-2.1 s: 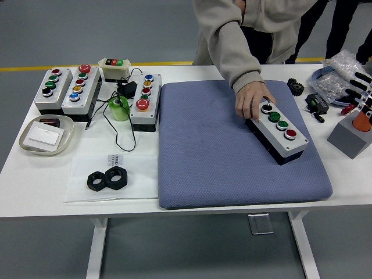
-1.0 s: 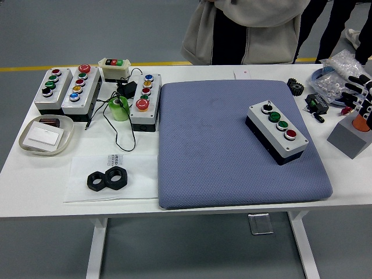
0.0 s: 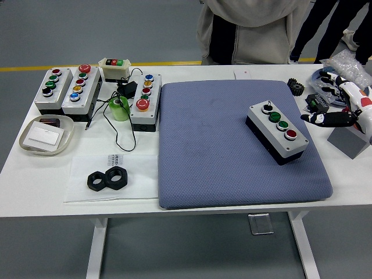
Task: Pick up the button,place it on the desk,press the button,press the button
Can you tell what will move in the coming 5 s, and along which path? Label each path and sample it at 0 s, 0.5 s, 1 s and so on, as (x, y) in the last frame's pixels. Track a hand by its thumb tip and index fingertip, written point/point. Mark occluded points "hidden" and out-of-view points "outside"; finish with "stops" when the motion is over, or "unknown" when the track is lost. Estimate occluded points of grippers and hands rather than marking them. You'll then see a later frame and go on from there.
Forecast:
five-fingered robot hand: (301, 117)/(320, 73) (283, 123)/(301, 79) (272, 126)/(288, 84) (267, 128)/(282, 87) (261, 133)/(276, 93) (262, 133)/(277, 94) (264, 134)/(280, 97) (264, 135)/(281, 100) (264, 135)/(283, 100) (264, 137)/(283, 103) (264, 139)/(285, 108)

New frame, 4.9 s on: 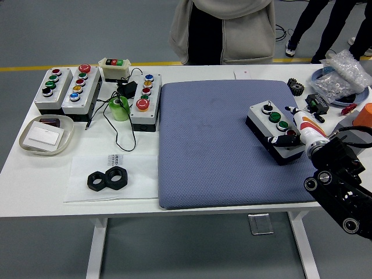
grey four-button control box: (277, 132) (278, 131) (278, 131) (277, 131) (277, 132) (277, 133) (275, 136) (270, 139) (267, 145) (266, 150) (266, 152)
five-fingered robot hand: (264, 139)/(285, 108) (266, 139)/(287, 106) (267, 139)/(285, 109) (267, 141)/(282, 112) (268, 141)/(282, 113) (271, 144)/(283, 116) (271, 148)/(281, 119) (270, 153)/(275, 122) (270, 160)/(269, 127) (272, 166)/(266, 131) (274, 168)/(263, 133)

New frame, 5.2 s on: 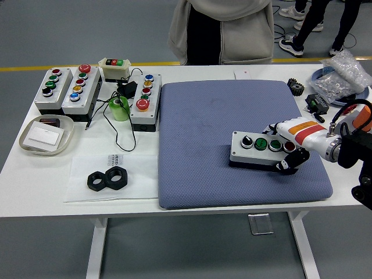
five-fingered robot hand: (274, 167)/(262, 133) (276, 165)/(259, 132) (277, 163)/(261, 131) (281, 163)/(260, 129) (284, 161)/(257, 126) (280, 137)/(266, 92) (284, 104)/(286, 57) (297, 90)/(301, 50) (304, 102)/(299, 74) (300, 124)/(292, 108) (293, 136)/(288, 129)

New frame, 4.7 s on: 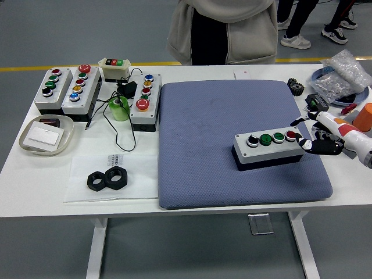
five-fingered robot hand: (296, 135)/(290, 125) (291, 137)/(287, 132) (294, 139)/(291, 133) (295, 143)/(292, 137) (287, 135)/(283, 128) (283, 140)/(279, 134) (282, 144)/(279, 138) (288, 136)/(285, 128) (315, 99)/(312, 84) (343, 88)/(347, 62) (362, 95)/(365, 77)
human hand: outside outside outside outside outside outside outside outside outside (256, 64)/(253, 74) (253, 106)/(255, 123)

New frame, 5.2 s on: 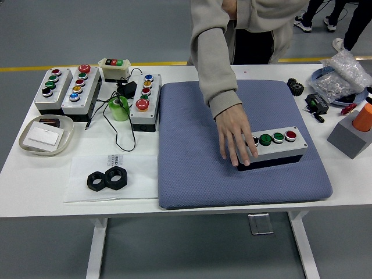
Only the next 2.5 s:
grey four-button control box: (270, 149) (271, 143) (281, 130) (284, 133) stops
five-fingered robot hand: (367, 99)/(367, 88) outside (369, 97)/(371, 87) (362, 101)/(370, 82) stops
human hand: (251, 135)/(256, 156) (256, 121)/(258, 145) (287, 105)/(266, 119) (284, 106)/(267, 126) (289, 106)/(269, 124) (300, 83)/(273, 97)

